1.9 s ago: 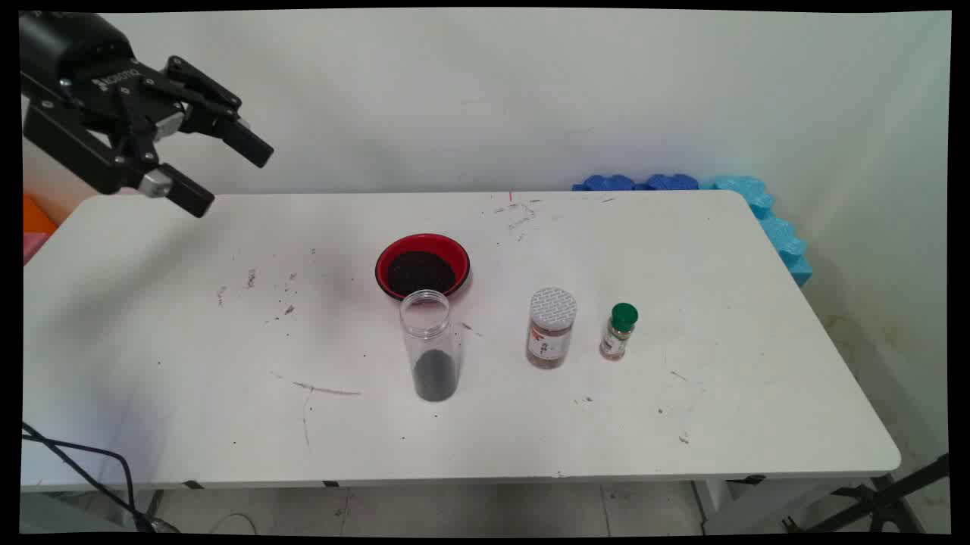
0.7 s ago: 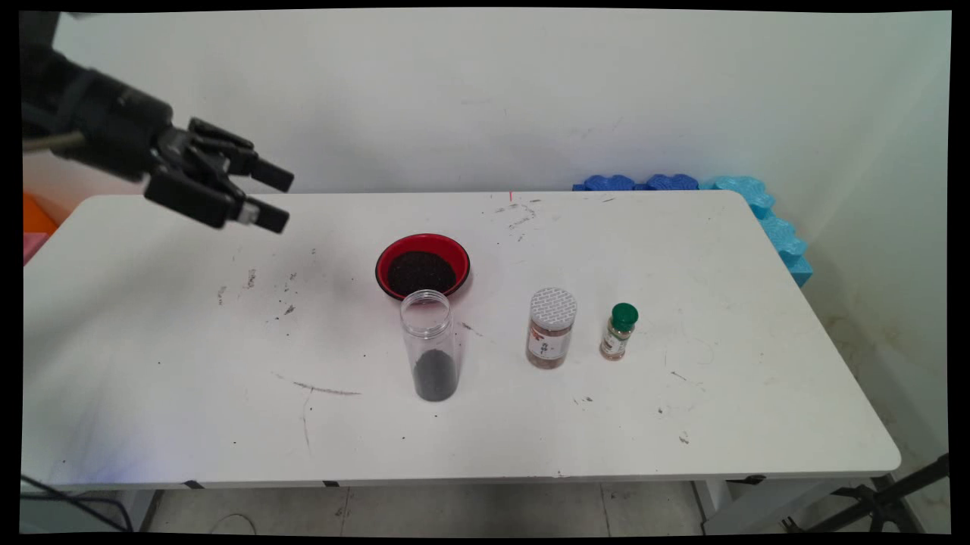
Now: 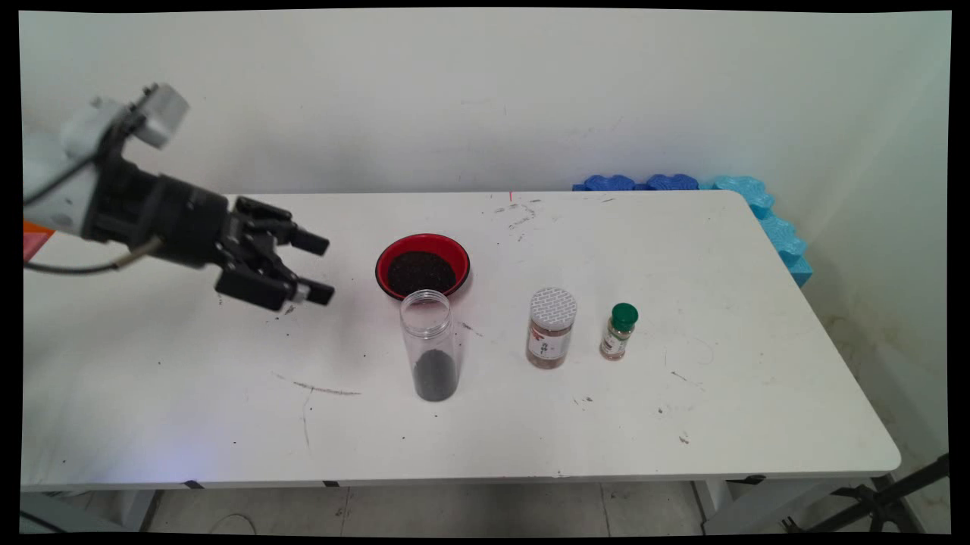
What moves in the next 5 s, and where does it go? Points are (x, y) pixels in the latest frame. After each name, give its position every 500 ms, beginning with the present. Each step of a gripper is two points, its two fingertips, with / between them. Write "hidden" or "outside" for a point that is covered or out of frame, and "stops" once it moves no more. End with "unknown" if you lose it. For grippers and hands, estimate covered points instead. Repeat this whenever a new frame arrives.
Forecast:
tall clear plastic jar: (430, 347) (430, 347) (430, 347) (430, 347) (430, 347) (433, 345) (430, 336) (416, 311) (409, 284) (414, 261) (421, 248)
black two-finger robot gripper: (330, 297)/(326, 248) (356, 334)/(353, 280) (383, 353)/(379, 297) (410, 362)/(406, 306) (429, 363)/(423, 309) (436, 359)/(430, 312) (435, 348)/(429, 306) (418, 322)/(415, 278) (410, 291)/(408, 252) (417, 260)/(414, 235) (426, 235)/(414, 228)

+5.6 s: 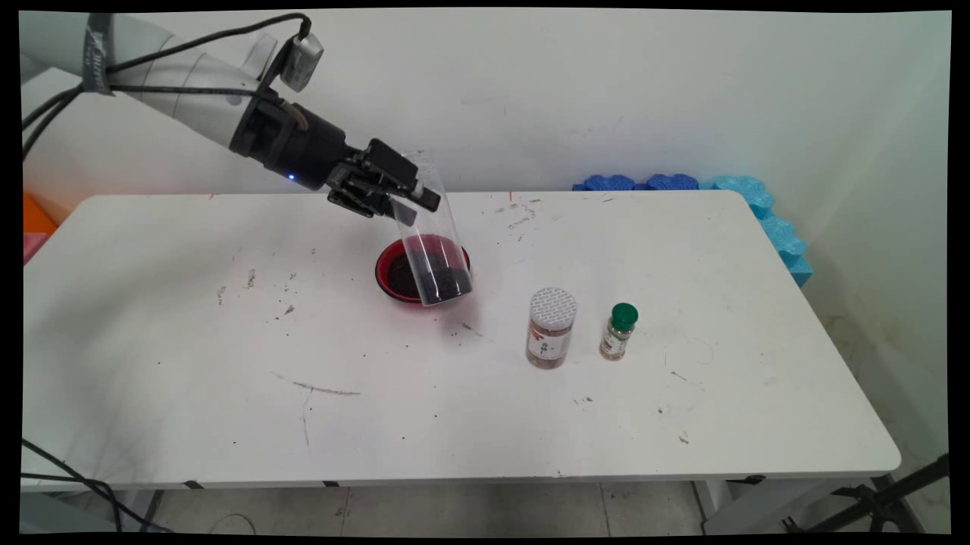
tall clear plastic jar: (429, 232) (440, 225) (452, 219) (463, 213) (467, 199) (471, 187) (470, 183) (469, 179) (469, 177) stops
black two-finger robot gripper: (436, 204)/(414, 220) (444, 195)/(422, 221) (452, 185)/(429, 223) (459, 175)/(437, 223) (462, 165)/(443, 215) (463, 157)/(447, 207) (459, 154)/(446, 205) (457, 155)/(446, 204) (455, 156)/(447, 202) (457, 155)/(451, 199) (456, 154)/(452, 196)

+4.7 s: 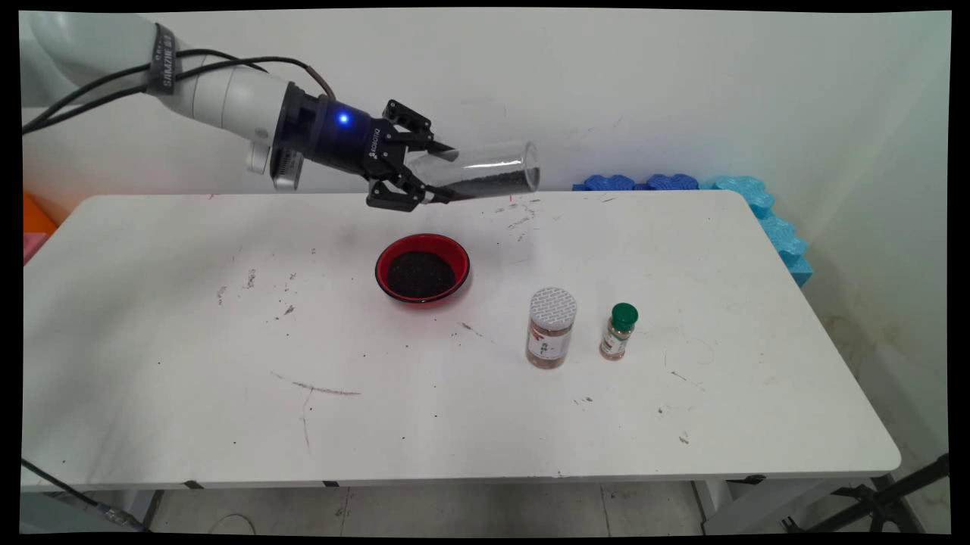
tall clear plastic jar: (471, 173) (470, 170) (470, 166) (473, 161) (480, 152) (487, 143) (491, 137) (493, 129) (495, 120) (497, 111) (498, 102)
black two-finger robot gripper: (458, 154)/(453, 198) (455, 154)/(452, 195) (455, 153)/(453, 193) (456, 150)/(456, 188) (461, 144)/(464, 180) (467, 138)/(470, 174) (470, 133)/(473, 171) (473, 126)/(477, 164) (473, 118)/(479, 157) (474, 111)/(480, 150) (475, 103)/(482, 142)

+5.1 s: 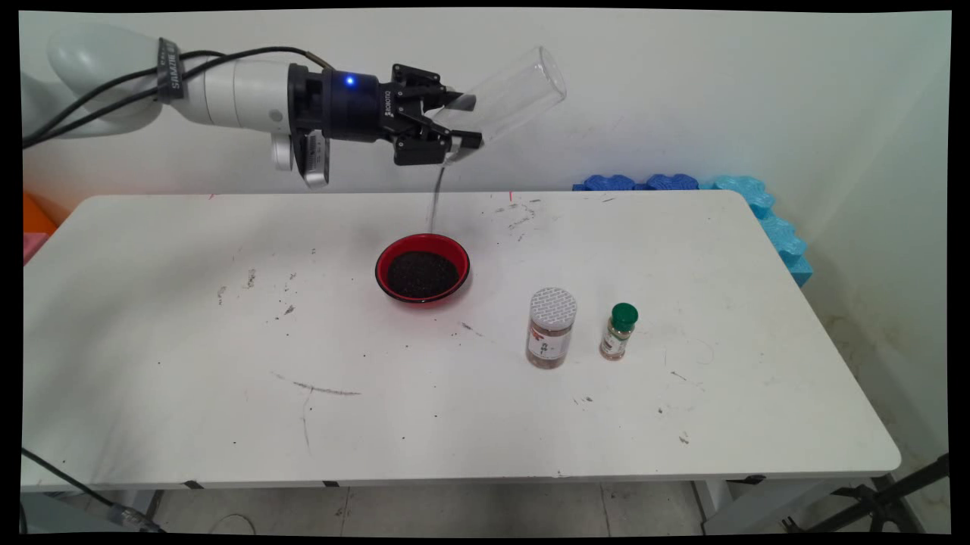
tall clear plastic jar: (499, 100) (499, 98) (499, 96) (492, 107) (481, 125) (471, 144) (457, 157) (446, 163) (440, 171) (438, 184) (436, 197)
black two-finger robot gripper: (476, 101)/(482, 139) (475, 100)/(482, 138) (475, 98)/(482, 137) (472, 101)/(475, 143) (467, 107)/(463, 155) (463, 113)/(451, 167) (454, 116)/(437, 167) (445, 126)/(425, 165) (441, 144)/(424, 165) (442, 167)/(430, 168) (443, 191)/(435, 171)

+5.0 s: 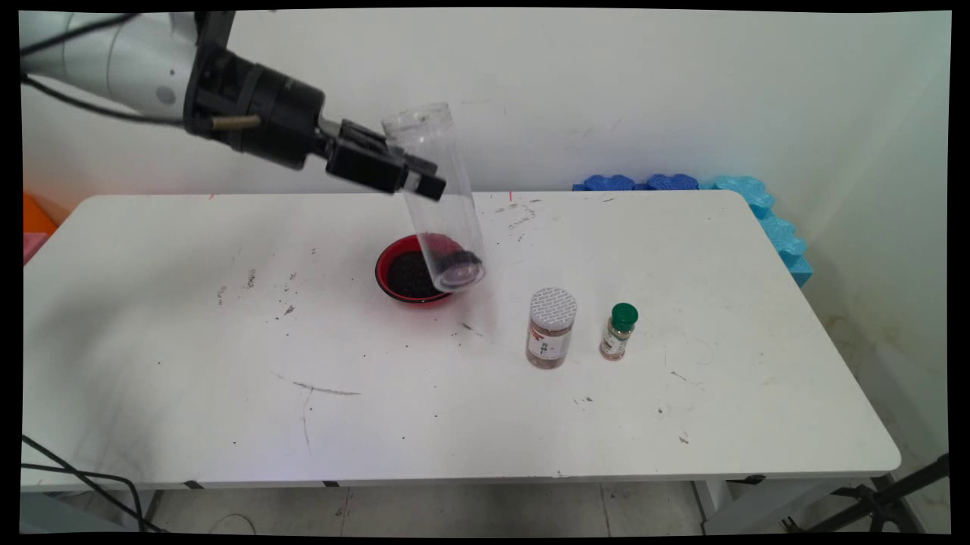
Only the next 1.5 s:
tall clear plastic jar: (436, 197) (430, 243) (423, 294) (426, 331)
black two-finger robot gripper: (443, 191)/(435, 171) (433, 246)/(430, 214) (421, 303)/(418, 262) (424, 340)/(418, 296)

